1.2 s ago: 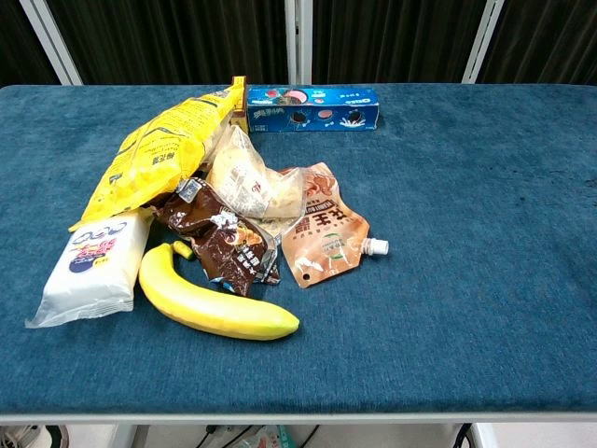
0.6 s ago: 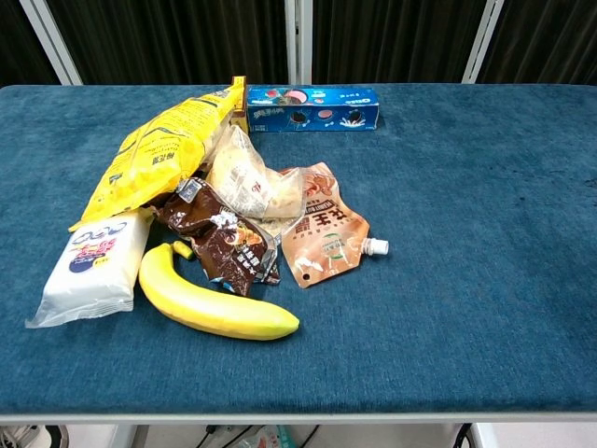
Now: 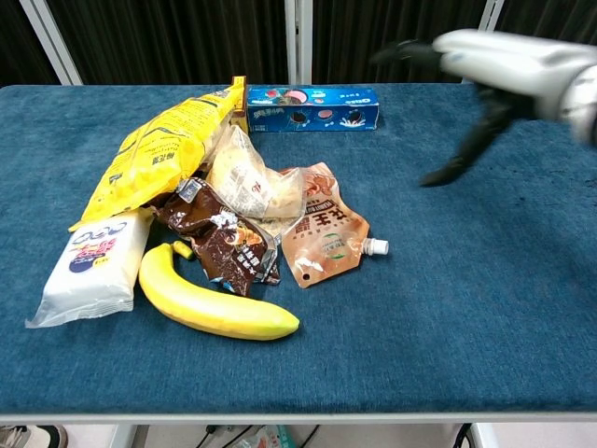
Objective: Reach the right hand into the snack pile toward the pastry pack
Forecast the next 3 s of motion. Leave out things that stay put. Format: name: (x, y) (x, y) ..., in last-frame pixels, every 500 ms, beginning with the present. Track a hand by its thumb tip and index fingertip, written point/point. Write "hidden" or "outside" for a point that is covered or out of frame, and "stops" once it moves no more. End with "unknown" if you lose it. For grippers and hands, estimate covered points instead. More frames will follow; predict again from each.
clear-wrapped pastry pack: (255, 184) (255, 184) (254, 183) (261, 159) (282, 100) (302, 41) (314, 6)
right robot hand: (422, 183)/(371, 61) (304, 215)/(267, 112) (253, 202)/(245, 127) (209, 179)/(239, 142) outside outside outside

